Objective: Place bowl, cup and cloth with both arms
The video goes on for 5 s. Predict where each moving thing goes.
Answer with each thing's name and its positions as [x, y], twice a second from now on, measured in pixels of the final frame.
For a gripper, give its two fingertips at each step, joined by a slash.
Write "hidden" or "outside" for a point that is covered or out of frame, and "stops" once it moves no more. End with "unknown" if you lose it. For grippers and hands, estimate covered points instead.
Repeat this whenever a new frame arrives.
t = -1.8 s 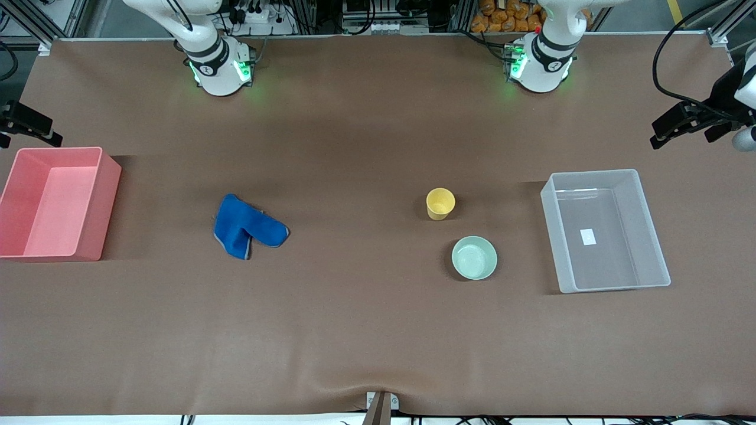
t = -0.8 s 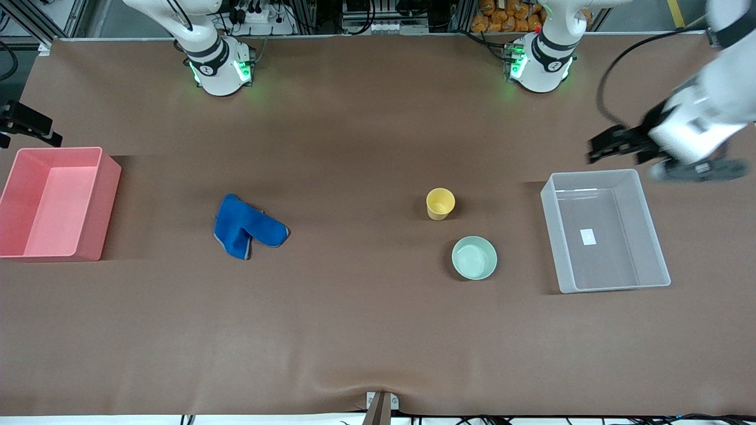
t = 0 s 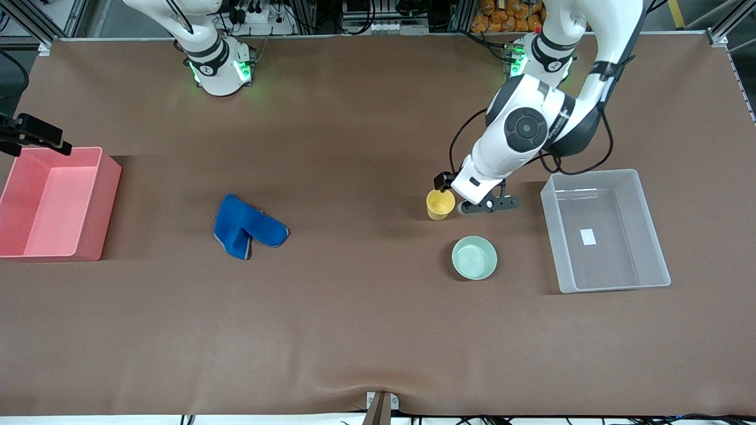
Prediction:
yellow cup: [441, 204] [441, 204] [441, 204] [488, 204] [556, 202] [585, 201] [590, 202] [584, 204] stops
blue cloth: [248, 226] [248, 226] [248, 226] [248, 226] [248, 226] [248, 226] [249, 226] [250, 228] [244, 230] [202, 224] [145, 207]
robot's left gripper: [443, 189]/[476, 186] [447, 201]/[469, 197] [448, 205]/[455, 203] [467, 212]/[468, 211] [572, 201]/[574, 201] [619, 202]/[620, 202] [609, 205]/[610, 205] [598, 208]/[599, 209] [591, 208]/[597, 209] [593, 203]/[622, 210] [578, 215]/[613, 220]
robot's right gripper: [22, 152]/[68, 150] [37, 158]/[82, 156] [116, 198]/[157, 190] [160, 225]/[197, 218] [206, 232]/[239, 226] [231, 230]/[263, 227] [233, 229]/[263, 227] [243, 228]/[256, 228] [239, 231]/[240, 231] [186, 221]/[187, 221] [134, 198]/[136, 198]

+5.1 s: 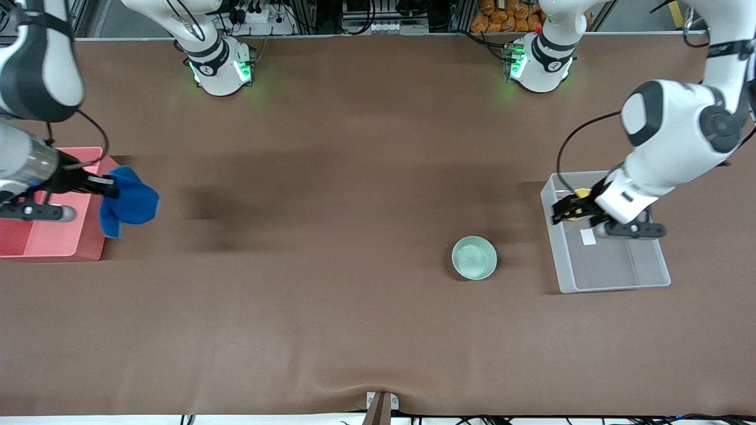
mint green bowl: [474, 257] [474, 257] [474, 257] [480, 263] [514, 268] [568, 261] [607, 248] [613, 242] [607, 245] [602, 250] [599, 253]
blue cloth: [128, 201] [63, 191] [26, 183] [17, 178] [20, 181] [34, 194] [48, 203] [60, 209] [64, 211] stops
robot's left gripper: [555, 222]/[589, 224] [505, 248]/[528, 241] [485, 255]/[502, 248] [492, 257]/[493, 256] [536, 268]/[537, 267] [585, 259]/[586, 259] [632, 251]/[633, 251] [635, 242]/[636, 242] [616, 252]/[617, 253] [633, 256]/[651, 256] [666, 228]/[711, 227]
robot's right gripper: [114, 194]/[116, 194] [43, 183]/[45, 183] [5, 176]/[7, 176] outside outside [13, 187]/[15, 186] [28, 197]/[30, 196] [44, 203]/[45, 203] [56, 205]/[57, 205] [68, 209]/[71, 209] [33, 214]/[60, 207]

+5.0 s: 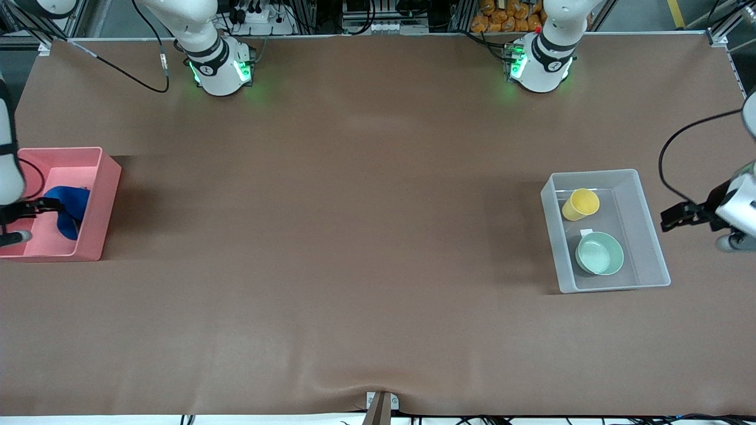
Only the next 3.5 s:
robot's left gripper: [666, 228]/[711, 227] [687, 195]/[740, 192] [685, 183]/[737, 177] [676, 176]/[729, 170] [668, 167]/[721, 160] [660, 151]/[711, 144] [670, 149]/[720, 142] [656, 141]/[705, 135]
robot's right gripper: [33, 214]/[60, 207] [5, 205]/[45, 198] [49, 189]/[97, 187] [50, 159]/[95, 160] [37, 144]/[83, 144] stops

